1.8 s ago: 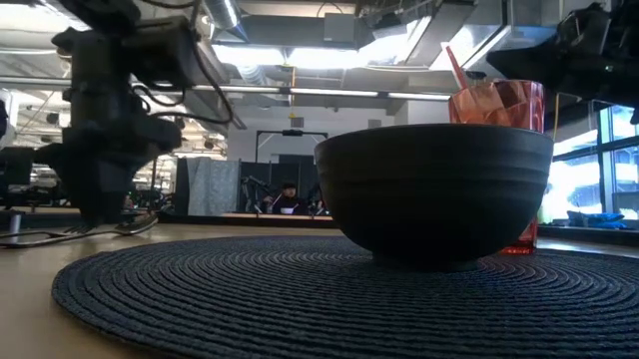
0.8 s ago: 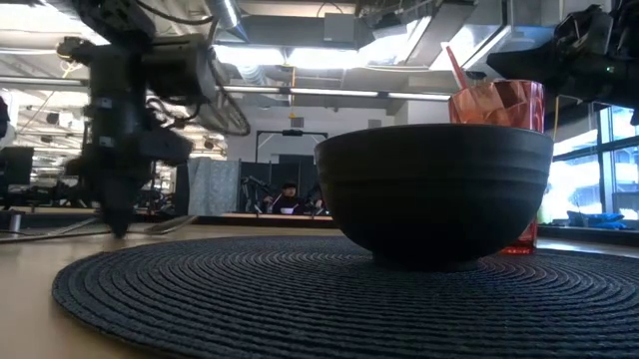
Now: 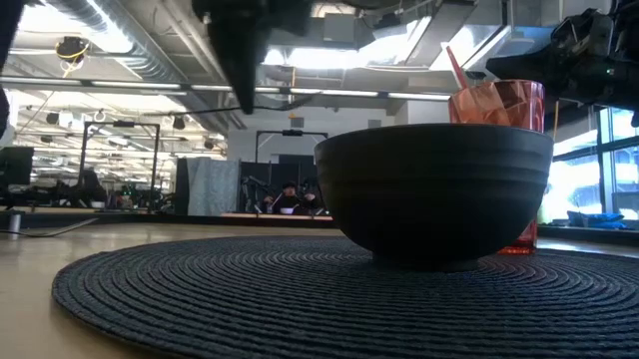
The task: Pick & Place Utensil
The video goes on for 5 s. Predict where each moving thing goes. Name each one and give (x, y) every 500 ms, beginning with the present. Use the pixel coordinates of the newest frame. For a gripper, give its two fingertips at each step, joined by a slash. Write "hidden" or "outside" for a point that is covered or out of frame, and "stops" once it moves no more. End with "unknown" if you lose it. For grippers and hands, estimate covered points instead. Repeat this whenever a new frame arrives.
metal fork: (225, 108) (339, 114) (374, 124) (393, 122) (391, 124) (391, 172) stops
robot's left gripper: (252, 114)/(252, 114) (356, 110)/(356, 110) (361, 129)/(360, 129) (382, 125)/(380, 126) (380, 130)/(375, 132) (383, 134)/(374, 138) (304, 19)/(303, 19) (170, 108)/(170, 107) (19, 184)/(20, 183) outside/(6, 202) outside
robot's right gripper: (490, 65)/(490, 65) (488, 76)/(488, 76) (488, 78)/(487, 80) (488, 80)/(486, 82) (487, 86)/(486, 88) (487, 88)/(486, 90) (487, 87)/(486, 89) (488, 91)/(487, 93) (488, 95)/(487, 97) stops

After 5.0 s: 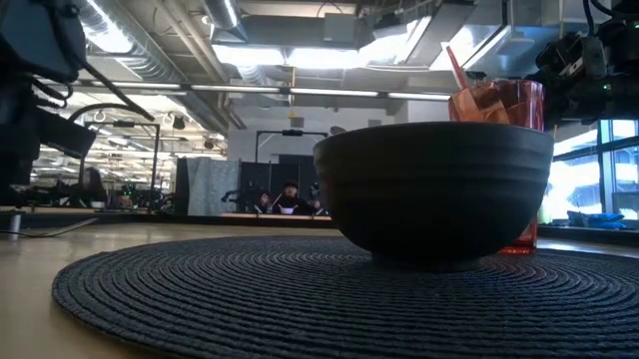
metal fork: (391, 172) (391, 172) (391, 172) (391, 172) (391, 172) (391, 172) (391, 172) (391, 172) (391, 172) hidden (292, 213)
metal spoon: (35, 231) (61, 211) (87, 190) (102, 204) (105, 218) (152, 167) (231, 88) (334, 92) (364, 101) (361, 145) (295, 215)
black bowl: (432, 191) (432, 191) (432, 191) (432, 191) (432, 191) (432, 191) (432, 191) (432, 191) (432, 191) (432, 191) (390, 167)
robot's left gripper: outside outside (87, 204)/(87, 204) (123, 203)/(123, 203) (111, 224)/(111, 224) (135, 217)/(135, 217) (247, 89)/(247, 89) (335, 97)/(335, 97) (352, 102)/(352, 102) (356, 148)/(354, 150) (354, 114)/(343, 126)

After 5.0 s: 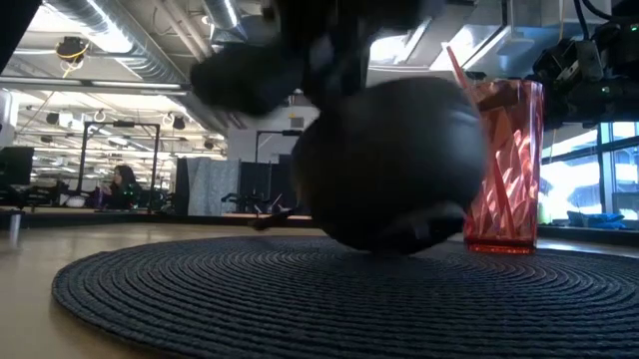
metal fork: (292, 213) (264, 223) (237, 233) stops
metal spoon: (295, 215) (281, 224) (268, 233) stops
black bowl: (390, 167) (393, 182) (395, 197) (395, 200) (395, 200) (395, 200) (395, 200) (394, 194) (394, 180) (396, 157) (394, 195)
robot's left gripper: (354, 114)/(343, 126) (340, 22)/(339, 23) outside (304, 101)/(304, 101) (340, 118)/(336, 118) (355, 146)/(338, 154) (364, 169)/(348, 177) (353, 175)/(346, 179) (349, 173)/(348, 174) (326, 124)/(325, 124) (323, 175)/(319, 175)
robot's right gripper: (485, 105)/(484, 106) (485, 106)/(484, 108) (485, 103)/(484, 105) (480, 112)/(479, 113) (479, 118)/(479, 119) (480, 122)/(480, 123) stops

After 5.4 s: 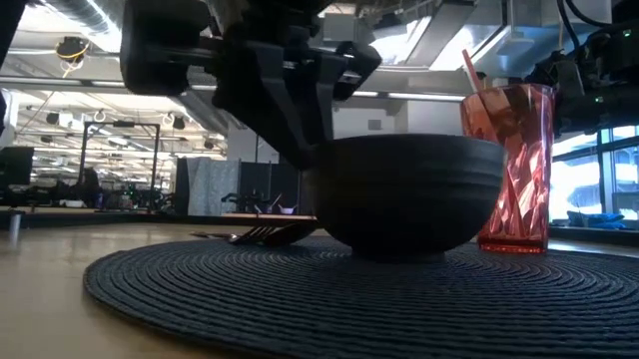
metal fork: (242, 235) (242, 235) (242, 235) (242, 235) (246, 236) (229, 235) (212, 234) stops
metal spoon: (276, 234) (276, 234) (276, 234) (276, 234) (276, 234) (268, 228) (260, 222) hidden hidden hidden hidden
robot's left gripper: (331, 162)/(312, 165) (245, 173)/(232, 173) (280, 187)/(270, 187) (269, 225)/(257, 226) (265, 245)/(254, 246) (250, 243)/(249, 243) (249, 218)/(248, 218) (294, 146)/(294, 146) (378, 129)/(377, 129) (386, 164)/(386, 164) (394, 150)/(384, 155)

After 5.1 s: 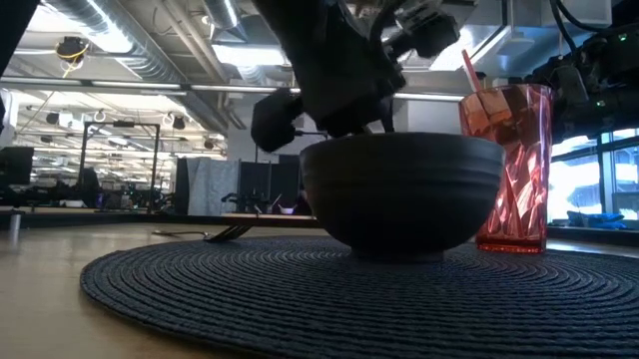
metal fork: (212, 234) (212, 234) (212, 234) (212, 234) (211, 234) (209, 228) (237, 184) (316, 103) hidden (267, 205) (266, 194)
black bowl: (401, 192) (401, 193) (401, 193) (401, 193) (401, 193) (401, 193) (401, 193) (401, 191) (381, 181) (356, 176) (369, 177)
robot's left gripper: (391, 137)/(380, 143) (269, 80)/(262, 82) (242, 169)/(228, 169) (207, 216)/(183, 219) (208, 243)/(187, 246) (196, 249)/(191, 250) (221, 195)/(221, 195) (341, 100)/(340, 101) (371, 134)/(371, 134) (392, 125)/(392, 125) (401, 176)/(400, 176)

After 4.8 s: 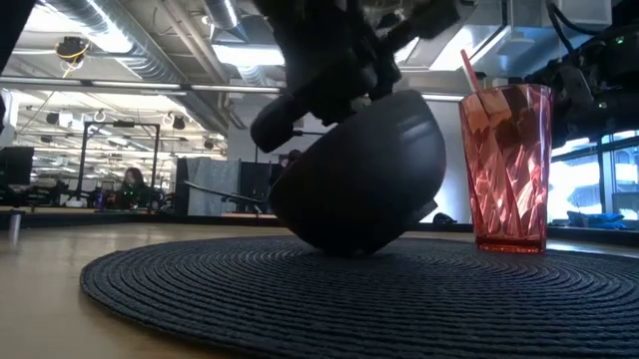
metal fork: (255, 200) (284, 185) (313, 171) (323, 161) (322, 155) stops
black bowl: (359, 176) (384, 179) (408, 182) (421, 187) (426, 192) stops
robot's left gripper: (400, 148)/(399, 148) (416, 188)/(415, 188) (434, 169)/(420, 174) (458, 129)/(437, 139) (429, 28)/(414, 41) outside (208, 49)/(208, 49) (166, 73)/(166, 73) (169, 82)/(169, 82) (170, 85)/(170, 85) (172, 87)/(172, 87)
robot's right gripper: (485, 136)/(484, 137) (485, 138)/(485, 139) (485, 137)/(485, 139) (485, 137)/(485, 138) (485, 136)/(485, 138) (485, 134)/(484, 135) (488, 109)/(488, 109) (507, 92)/(507, 92) (513, 84)/(513, 84) (517, 80)/(515, 82) (512, 82)/(510, 84)

